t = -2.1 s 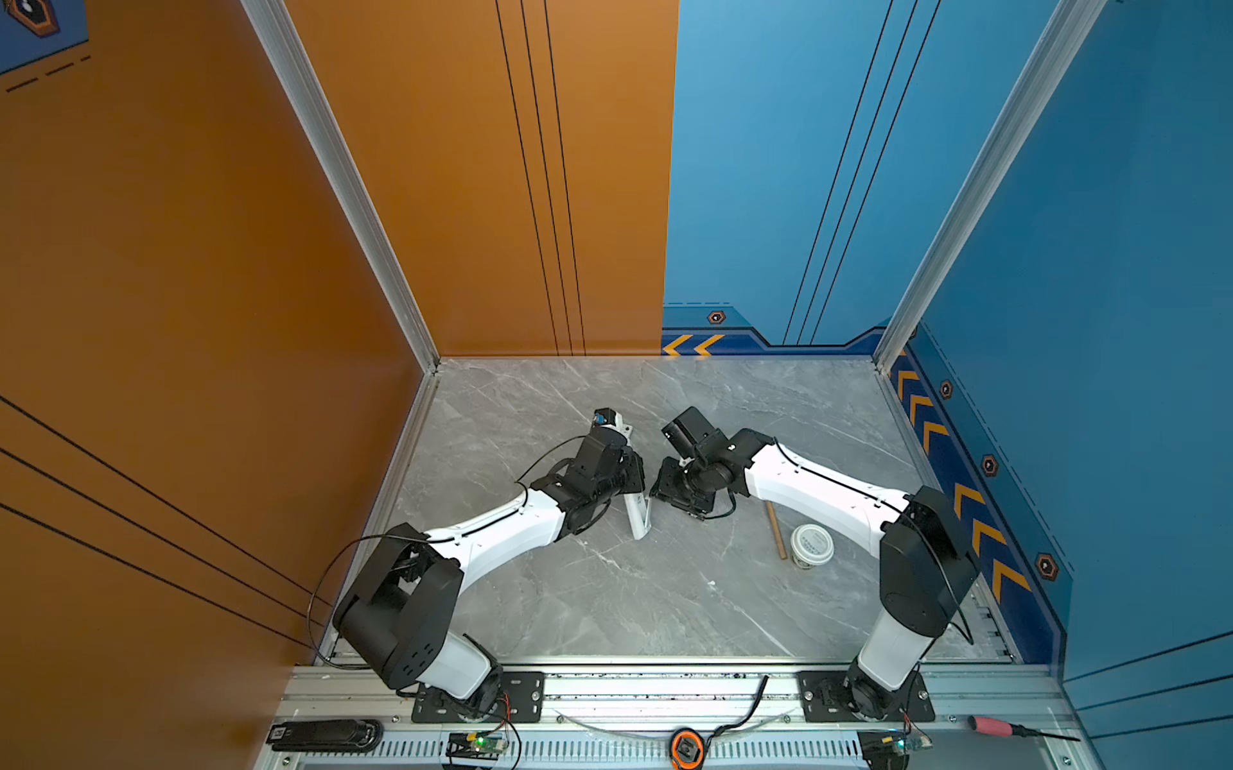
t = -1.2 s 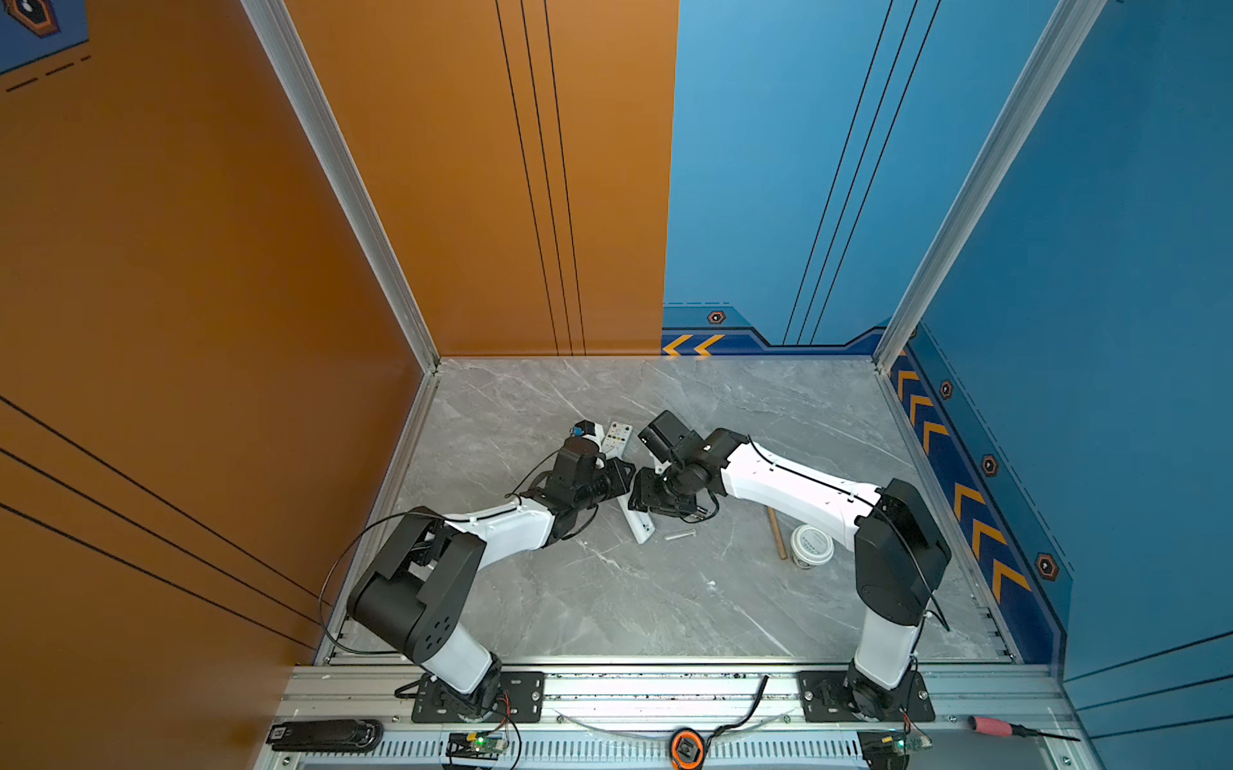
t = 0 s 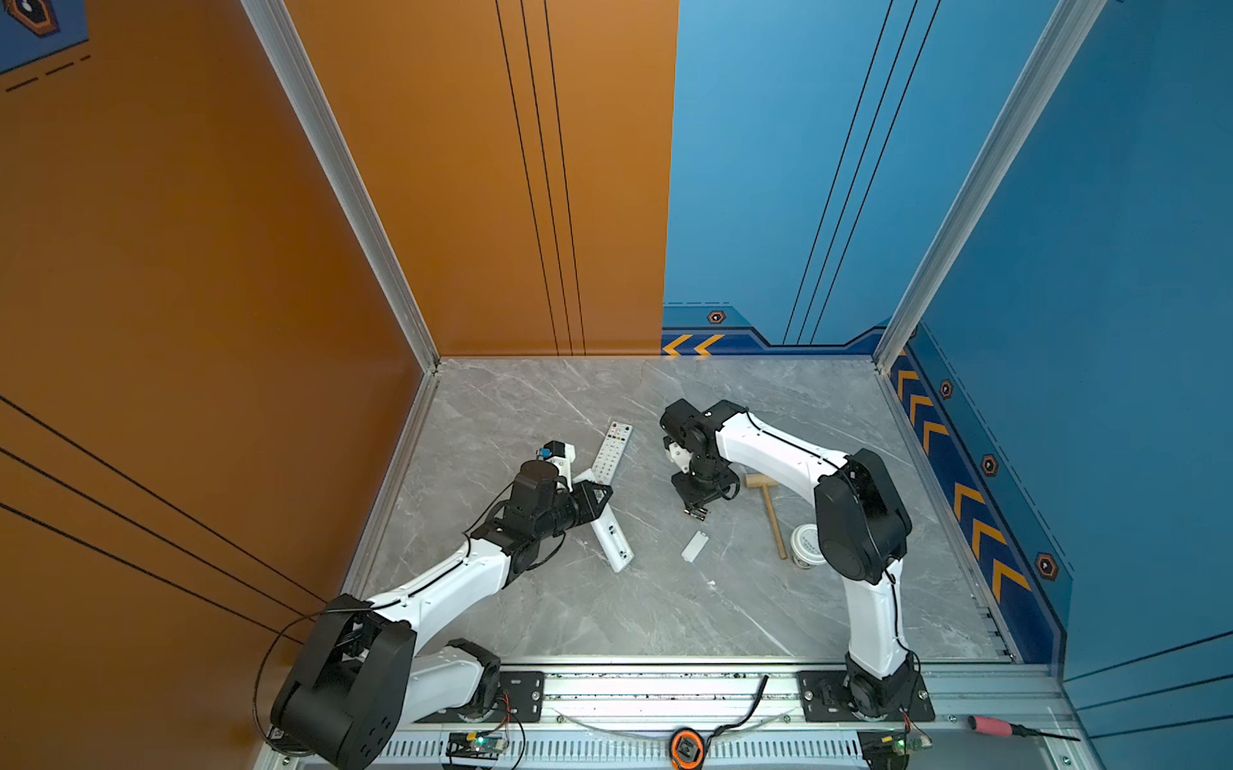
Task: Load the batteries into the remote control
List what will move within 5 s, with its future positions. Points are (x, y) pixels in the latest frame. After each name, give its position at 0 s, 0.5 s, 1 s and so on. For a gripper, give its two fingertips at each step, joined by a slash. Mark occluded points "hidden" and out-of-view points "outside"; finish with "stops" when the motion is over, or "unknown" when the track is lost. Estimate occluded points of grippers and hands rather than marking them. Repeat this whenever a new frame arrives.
white remote control: (605, 526) (599, 526) (597, 524) (598, 518) (602, 504) (608, 488) stops
robot's left gripper: (604, 492)/(610, 490) (597, 496)/(602, 493) (596, 495)/(601, 493) (599, 493)/(604, 490) (607, 467)/(610, 465) (616, 455)/(619, 453) (614, 448)/(616, 446) stops
robot's right gripper: (691, 508)/(705, 501) (687, 518)/(697, 511) (688, 520)/(696, 514) (685, 525)/(687, 524) (633, 489)/(634, 488) (615, 493)/(616, 492) (617, 493)/(618, 492) (616, 491)/(617, 491) (608, 501)/(618, 495) (608, 512)/(625, 500) (626, 501)/(643, 485)

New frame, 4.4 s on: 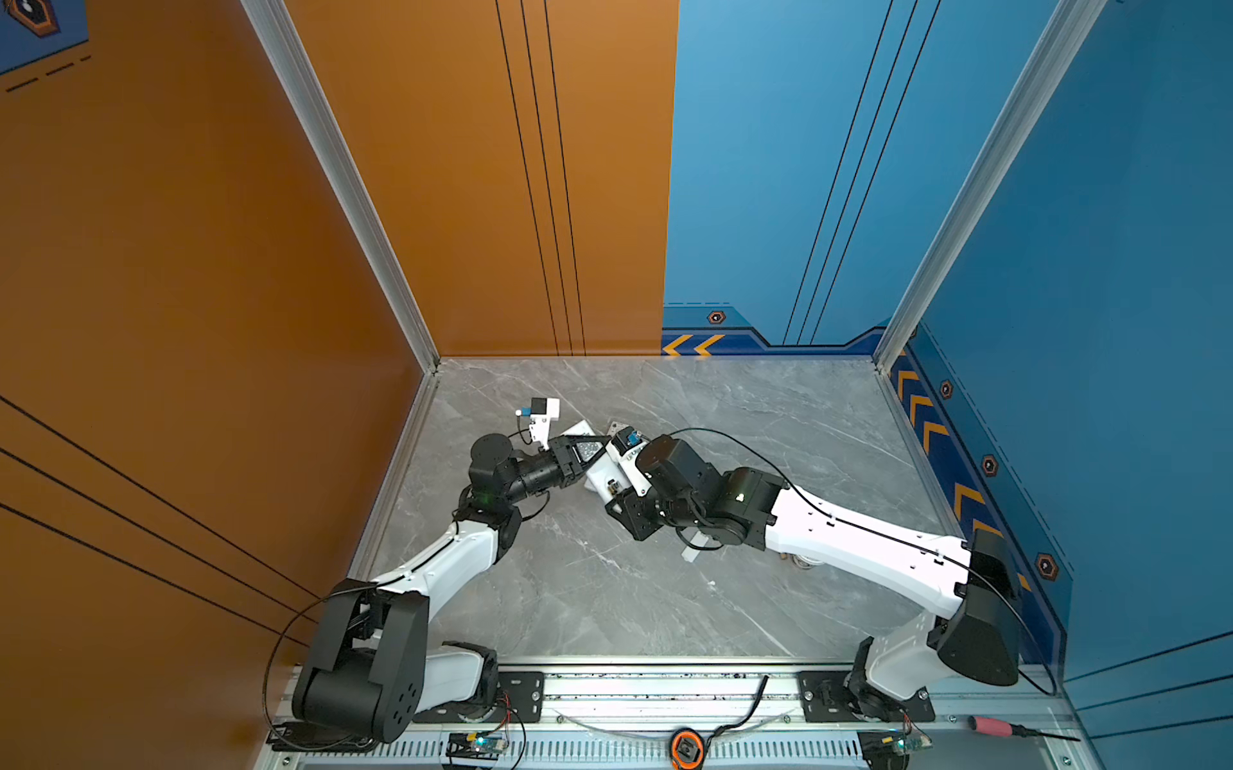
white remote control: (605, 475) (606, 483) (607, 491) (605, 502) (605, 507) (605, 509) (607, 510) (607, 512) (601, 508) (589, 512) (588, 518)
small black battery: hidden hidden (615, 508) (609, 521) (609, 528) (609, 530) (611, 532) (611, 533) hidden (595, 531) (593, 539)
robot's left gripper: (611, 444)/(612, 441) (611, 447)/(612, 444) (616, 455)/(617, 452) (614, 468)/(616, 466) (616, 474)/(619, 471) (618, 474)/(620, 472) (619, 476)/(621, 474) (619, 477)/(621, 475) (612, 473)/(615, 471) (598, 481)/(601, 479) (596, 489)/(599, 486)
robot's right gripper: (609, 508)/(623, 499) (620, 511)/(638, 496) (626, 487)/(631, 469) (620, 517)/(619, 498) (610, 524)/(609, 509) (612, 518)/(611, 507) (613, 522)/(612, 517) (610, 522)/(610, 521) (607, 522)/(607, 514) (673, 464)/(690, 442) (689, 480)/(718, 476)

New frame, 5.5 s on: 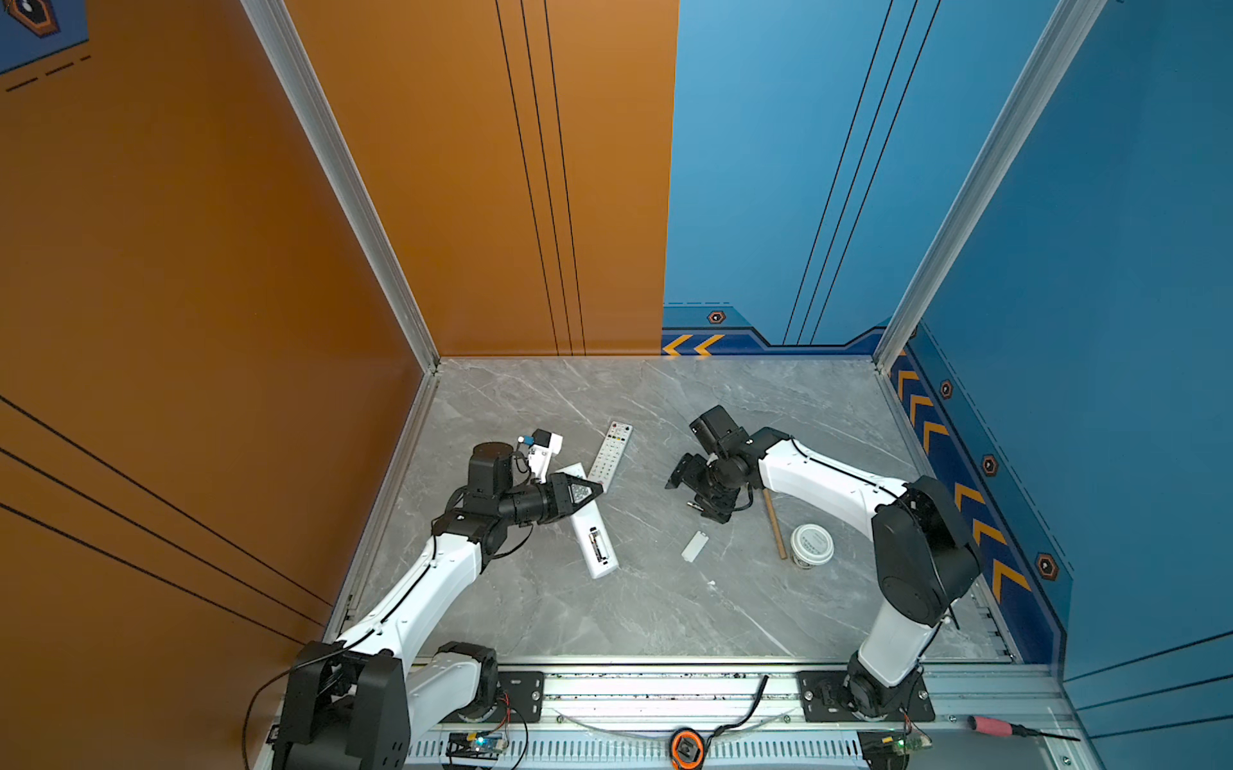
robot's right gripper: (671, 487)/(702, 512) (681, 489)/(699, 518) (688, 491)/(700, 514) (691, 499)/(699, 515) (698, 505)/(701, 511) (703, 509)/(707, 512) (709, 514)/(713, 514) (710, 520)/(722, 518) (712, 518)/(713, 518) (696, 495)/(697, 494) (630, 506)/(632, 506)

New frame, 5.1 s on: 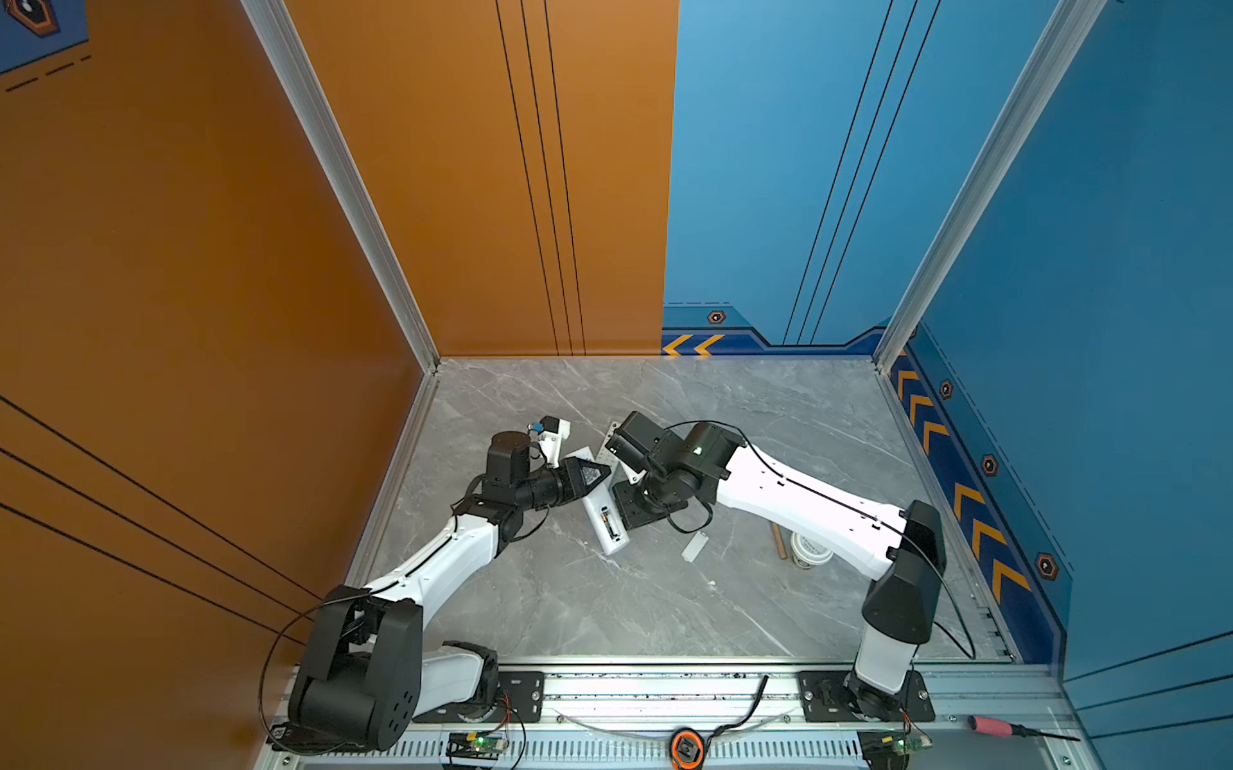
robot's right gripper: (628, 514)/(630, 513) (617, 521)/(619, 520) (621, 524)/(623, 523) (623, 522)/(624, 521) (623, 525)/(632, 520) (619, 528)/(631, 520) (631, 545)/(636, 537) stops

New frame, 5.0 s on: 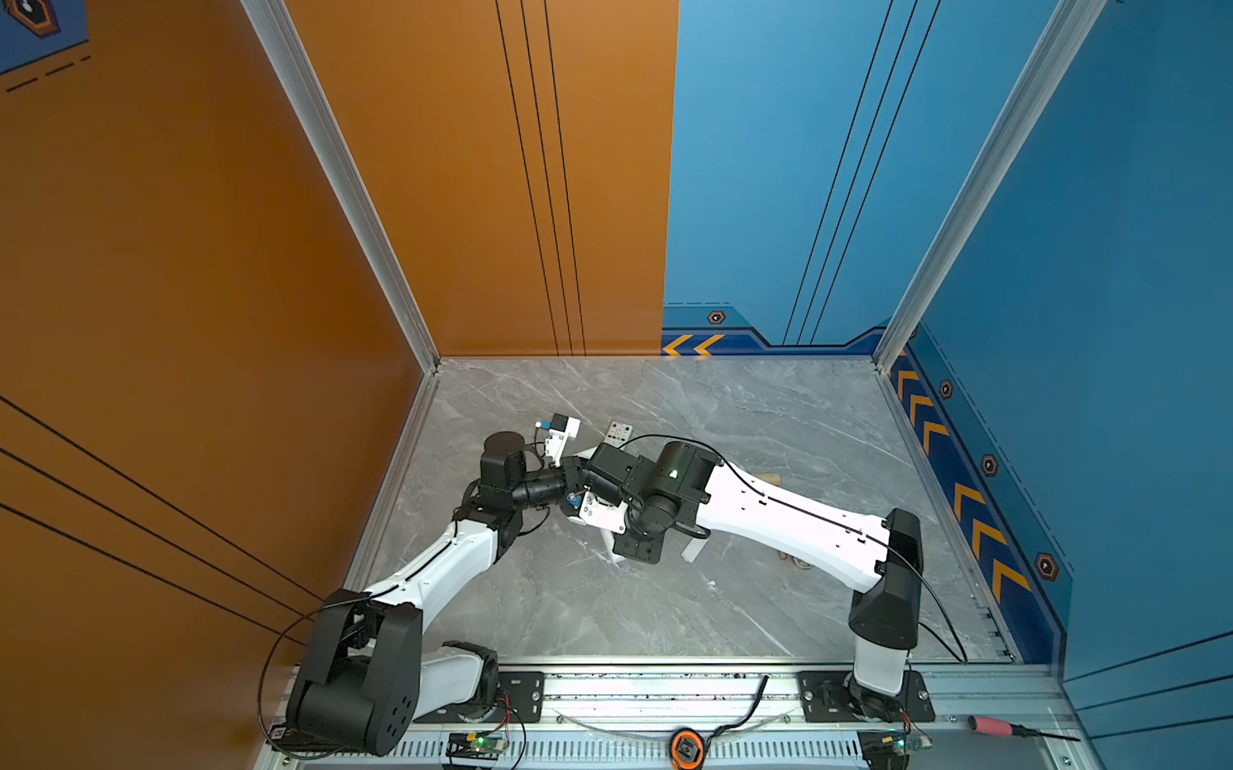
robot's left gripper: (620, 475)/(622, 473) (618, 475)/(621, 473) (618, 478)/(620, 476) (618, 476)/(621, 474) (619, 474)/(621, 472) (619, 473)/(621, 470) (622, 475)/(624, 473) (628, 481)/(630, 479) (632, 487)/(634, 484) stops
robot's right gripper: (630, 539)/(631, 535) (630, 539)/(630, 537) (627, 540)/(628, 539) (626, 539)/(628, 531) (627, 537)/(628, 529) (628, 536)/(628, 529) (631, 539)/(630, 529) (628, 548)/(627, 529) (625, 556)/(625, 533) (624, 564)/(624, 537) (624, 572)/(624, 543)

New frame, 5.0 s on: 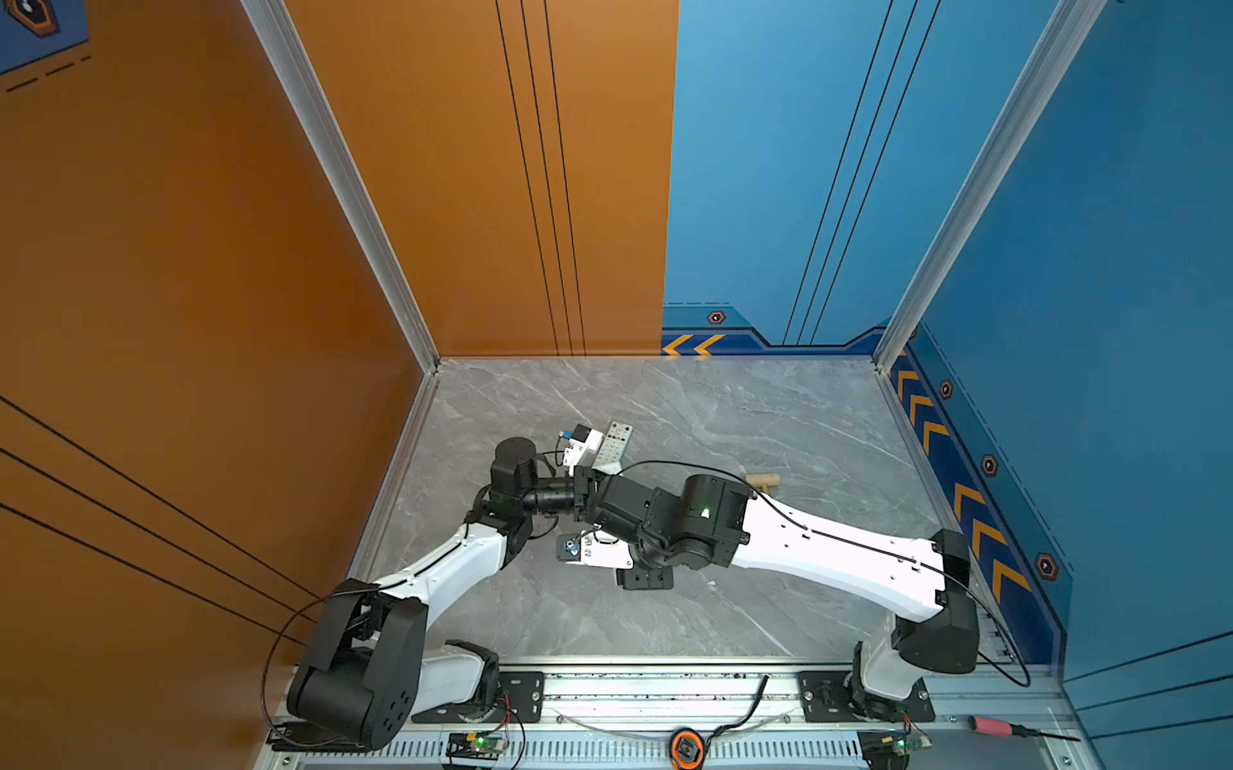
robot's left gripper: (637, 494)/(638, 492) (637, 493)/(638, 491) (637, 493)/(638, 490) (636, 492)/(637, 490) (636, 492)/(637, 489) (635, 490)/(636, 488) (633, 487)/(635, 484) (636, 490)/(637, 487) (630, 486)/(631, 483) (611, 495)/(614, 492) (605, 502)/(609, 499)
robot's right gripper: (624, 572)/(624, 543) (626, 573)/(626, 546) (642, 564)/(642, 545) (639, 567)/(638, 552) (636, 565)/(635, 554) (632, 558)/(632, 551) (634, 552)/(634, 549) (627, 532)/(627, 530) (629, 530)/(630, 526) (707, 495)/(739, 488) (689, 536)/(718, 539)

